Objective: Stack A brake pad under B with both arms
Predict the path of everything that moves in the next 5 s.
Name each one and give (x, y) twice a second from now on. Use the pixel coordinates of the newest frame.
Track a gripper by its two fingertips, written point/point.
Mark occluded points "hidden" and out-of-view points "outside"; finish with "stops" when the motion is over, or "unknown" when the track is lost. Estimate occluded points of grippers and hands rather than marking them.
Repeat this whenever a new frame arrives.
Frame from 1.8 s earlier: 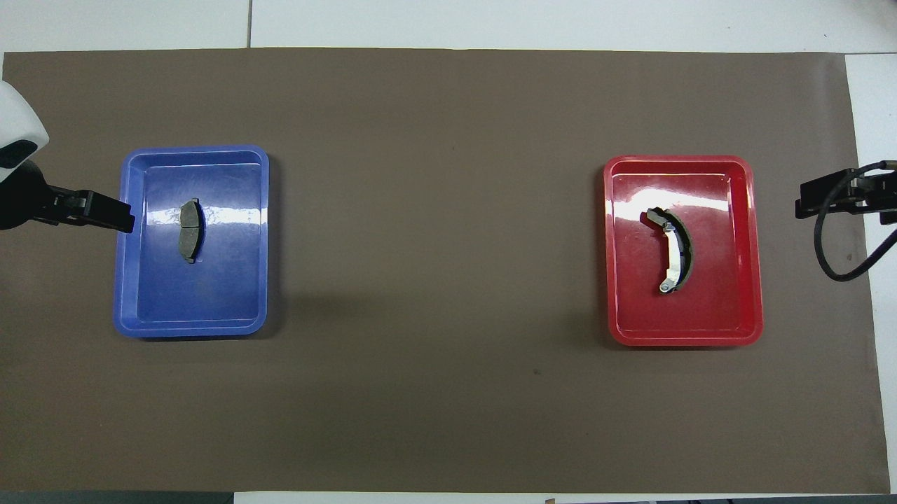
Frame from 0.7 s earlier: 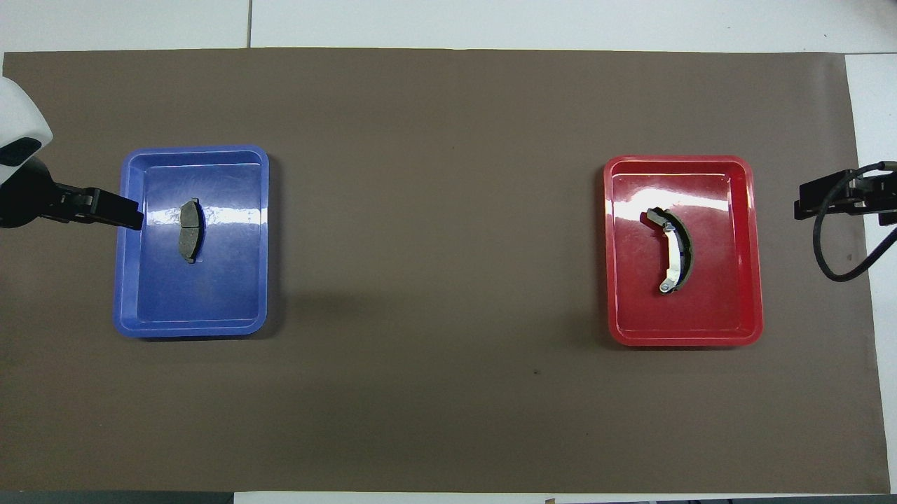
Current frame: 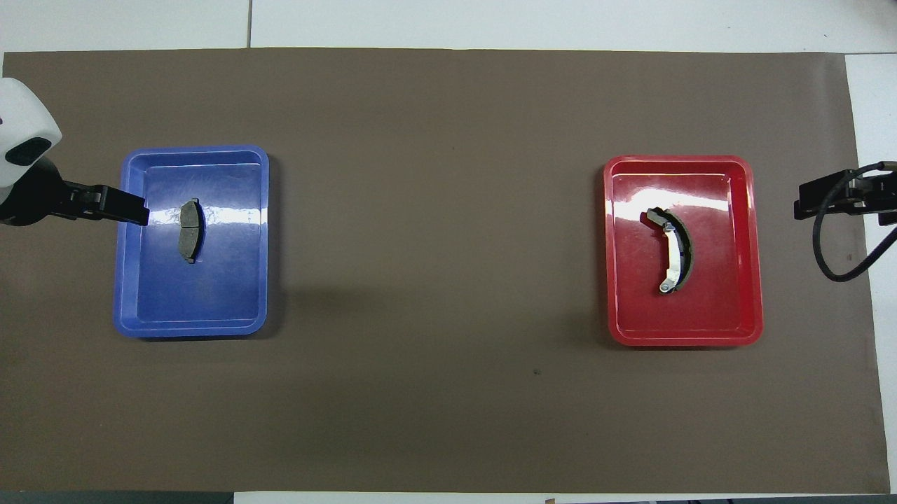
small dark brake pad: (191, 231) (191, 231) (191, 231) (191, 231) (191, 231) (193, 230) (188, 218) (253, 213) (375, 235) (426, 250) (426, 251)
robot's left gripper: (136, 213)/(69, 208) (152, 209)/(88, 206) (187, 205)/(133, 203) (204, 217)/(154, 217) (209, 225)/(162, 226) (198, 227)/(178, 227) (193, 217)/(172, 218) (247, 201)/(225, 198) (378, 229)/(357, 229) (433, 244)/(412, 245) (439, 240)/(403, 244)
robot's right gripper: (881, 215)/(801, 210) (879, 216)/(800, 211) (879, 217)/(800, 211) (879, 217)/(800, 211) (878, 217)/(799, 212) (876, 219)/(798, 214) (874, 220)/(796, 215) (802, 233)/(738, 230) (720, 238)/(669, 237) (700, 246)/(652, 249) (701, 253)/(660, 258)

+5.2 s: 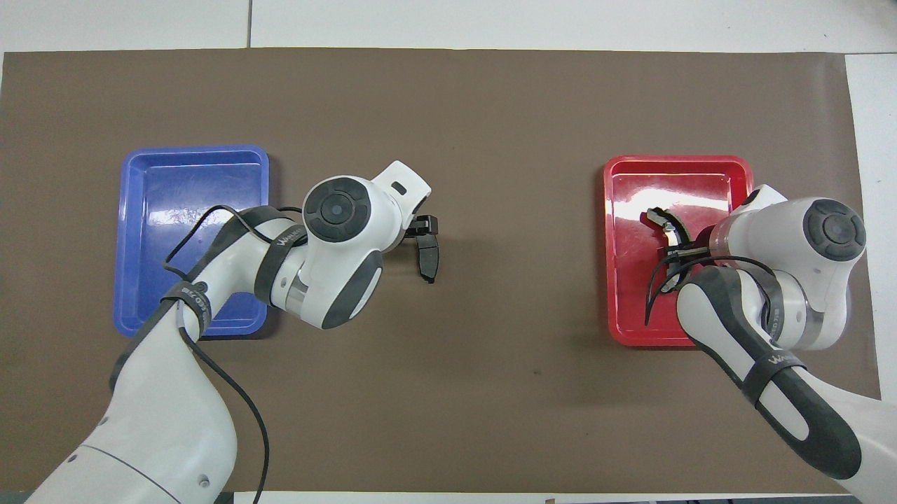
curved silver and black brake shoe: (673, 249) (675, 239) (566, 234) (457, 231) hidden hidden hidden hidden hidden (429, 245) (429, 245)
robot's left gripper: (421, 224)/(373, 228) (268, 197)/(211, 194) (147, 208)/(81, 203) (99, 229)/(31, 223) (98, 233)/(30, 226) (97, 232)/(29, 225) (97, 231)/(29, 225) (96, 226)/(26, 223) stops
robot's right gripper: (696, 254)/(662, 257) (692, 245)/(670, 247) (579, 242)/(555, 242) (474, 235)/(451, 235) (452, 243)/(429, 244) (451, 243)/(429, 244) (452, 245)/(430, 246) (455, 249)/(419, 251) (472, 243)/(423, 247) (593, 191)/(537, 180) (766, 188)/(699, 173)

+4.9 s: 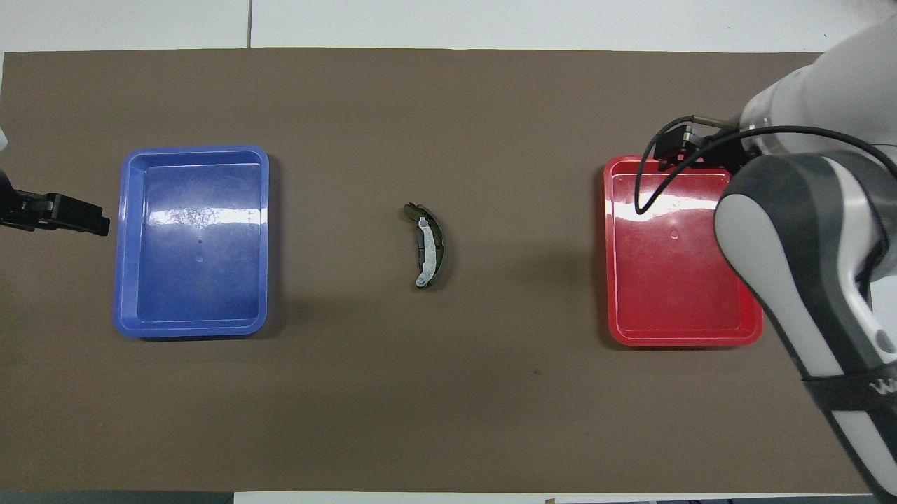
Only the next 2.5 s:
robot's right gripper: (738, 183)/(674, 167) (863, 216)/(786, 203) (895, 230)/(812, 221) (885, 225)/(802, 218) stops

